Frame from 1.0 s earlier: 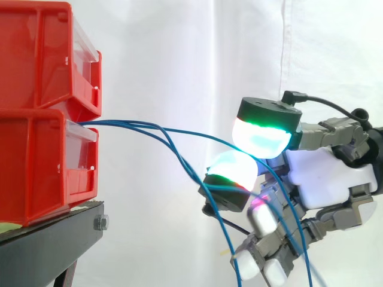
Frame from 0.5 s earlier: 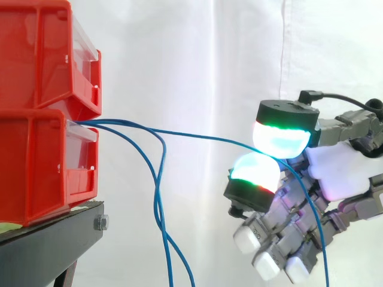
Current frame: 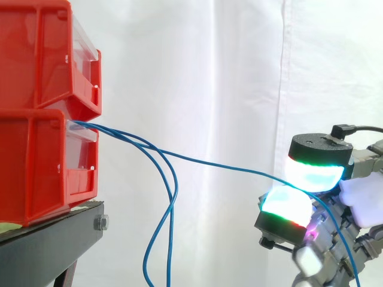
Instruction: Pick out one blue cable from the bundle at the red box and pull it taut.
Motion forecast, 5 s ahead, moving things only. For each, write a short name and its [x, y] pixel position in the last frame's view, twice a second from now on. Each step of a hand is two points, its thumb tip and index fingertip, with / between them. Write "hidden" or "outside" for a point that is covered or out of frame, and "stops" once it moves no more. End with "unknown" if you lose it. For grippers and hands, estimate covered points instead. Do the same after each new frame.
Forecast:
blue cable: [242, 170] [235, 164] [227, 159] [226, 158] [228, 160] [230, 159] [229, 150] [229, 142] stops
blue cable: [175, 181] [175, 181] [174, 181] [174, 181] [175, 180] [178, 178] [185, 176] [190, 173] stops
blue cable: [163, 176] [162, 176] [162, 176] [162, 176] [163, 175] [168, 172] [175, 170] [181, 167] stops
robot hand: [303, 182]/[293, 194] [303, 175]/[293, 187] [304, 169]/[293, 181] [304, 169]/[293, 181] [308, 171]/[298, 183] [318, 169]/[307, 180] [323, 154]/[311, 165] [327, 142]/[315, 153] stops

